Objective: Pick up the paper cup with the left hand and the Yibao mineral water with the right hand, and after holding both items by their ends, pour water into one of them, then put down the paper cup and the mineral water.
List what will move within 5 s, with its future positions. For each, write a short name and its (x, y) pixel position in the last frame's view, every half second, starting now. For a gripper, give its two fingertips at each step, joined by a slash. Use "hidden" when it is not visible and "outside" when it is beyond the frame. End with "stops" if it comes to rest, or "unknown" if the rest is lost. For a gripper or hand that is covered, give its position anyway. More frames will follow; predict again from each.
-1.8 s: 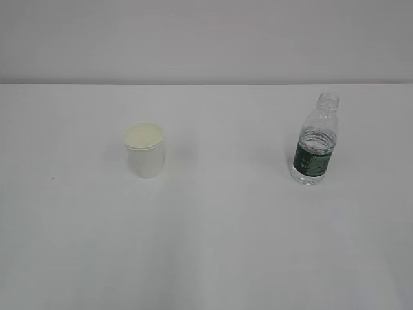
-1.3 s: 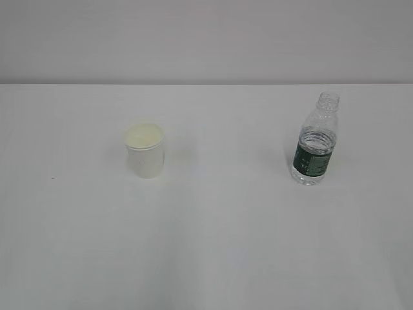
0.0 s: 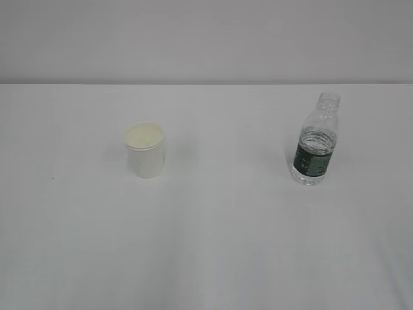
robot's right gripper: outside outside outside (407, 169)/outside (402, 146)/outside outside outside outside outside outside (383, 139)/outside

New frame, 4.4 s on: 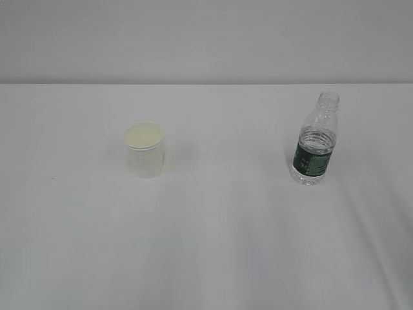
robot's right gripper: outside (392, 133)/outside (354, 166)/(389, 158) (338, 168)/(371, 159) (330, 169)/(362, 162) (324, 172)/(354, 165) (318, 168)/(347, 161) (310, 164)/(338, 156) (305, 153)/(332, 144) (301, 152)/(328, 142) (296, 164)/(321, 156)

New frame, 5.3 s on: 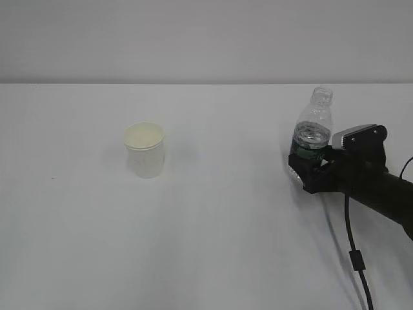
clear water bottle with green label: (311, 136) (312, 135) (306, 137) (308, 119) (308, 114) (308, 109) (309, 99) (311, 88) stops
robot's left gripper: outside outside outside outside outside outside outside outside outside outside/(13, 143) (22, 151)/(57, 160)
robot's right gripper: (294, 161)/(318, 152) (293, 161)/(316, 153) (289, 164)/(307, 156) (292, 147)/(310, 137) (293, 137)/(312, 127) (291, 139)/(309, 129) (293, 125)/(311, 114) (293, 119)/(311, 107) (292, 119)/(311, 107) stops

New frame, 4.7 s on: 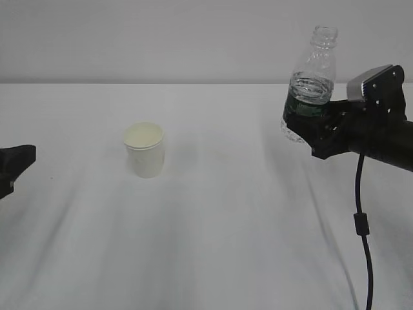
robot's left gripper: outside/(30, 149) (47, 163)/(79, 172) (73, 166)/(101, 175) (84, 186)/(111, 195) (96, 159)/(123, 168) (106, 163)/(131, 173) (108, 168)/(133, 177) (114, 164)/(138, 174) (115, 164)/(139, 173) (122, 155)/(145, 165) (126, 158)/(148, 167)

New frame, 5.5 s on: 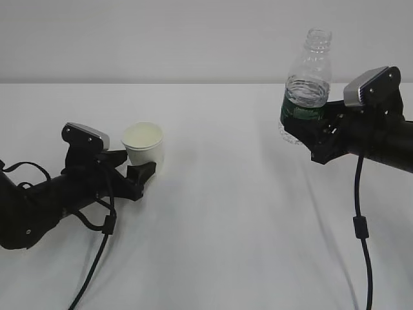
white paper cup: (145, 150) (145, 149) (148, 146) (150, 144) (150, 143) (150, 143) (150, 143) (153, 142) (163, 139) (175, 134) (184, 138)
clear water bottle with green label: (306, 90) (305, 90) (304, 91) (304, 92) (303, 93) (303, 94) (303, 94) (303, 94) (302, 95) (302, 95) (298, 100)
robot's left gripper: (127, 157)/(149, 166) (129, 157)/(151, 166) (134, 153)/(156, 162) (137, 154)/(158, 162) (138, 155)/(156, 163) (139, 155)/(156, 163) (139, 155)/(156, 163) (142, 155)/(159, 163) (150, 142)/(166, 151) (166, 144)/(180, 156) (176, 150)/(188, 163)
robot's right gripper: (288, 124)/(306, 111) (288, 124)/(305, 111) (287, 125)/(305, 112) (287, 125)/(304, 112) (286, 127)/(303, 113) (286, 127)/(303, 114) (286, 128)/(303, 114) (286, 128)/(303, 114) (286, 128)/(303, 114) (286, 129)/(303, 114) (283, 134)/(299, 118)

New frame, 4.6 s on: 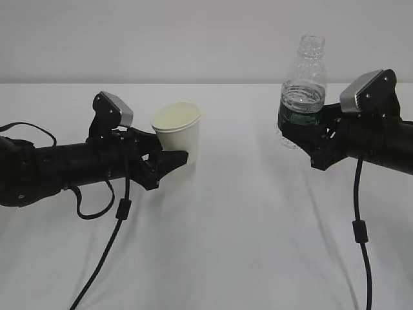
white paper cup: (177, 133) (186, 140) (206, 153) (230, 169) (233, 170) (245, 180) (247, 176) (242, 160) (231, 143) (226, 135) (225, 135)
clear water bottle with green label: (302, 95) (297, 102) (294, 109) (293, 113) (292, 115) (291, 117) (290, 118) (290, 102) (282, 92) (267, 87) (261, 86)
robot's left gripper: (169, 144)/(182, 156) (177, 150)/(189, 163) (196, 162)/(207, 177) (218, 176)/(228, 194) (223, 177)/(232, 196) (232, 184)/(241, 205) (233, 180)/(242, 200) (233, 169)/(243, 188) (219, 153)/(230, 170) (214, 142)/(225, 159) (213, 143)/(224, 159)
robot's right gripper: (286, 129)/(303, 114) (282, 136)/(297, 120) (281, 145)/(296, 127) (283, 148)/(296, 129) (283, 150)/(296, 129) (284, 151)/(296, 129) (284, 151)/(296, 128) (286, 133)/(298, 110) (277, 121)/(287, 96) (266, 117)/(276, 91) (264, 114)/(272, 87)

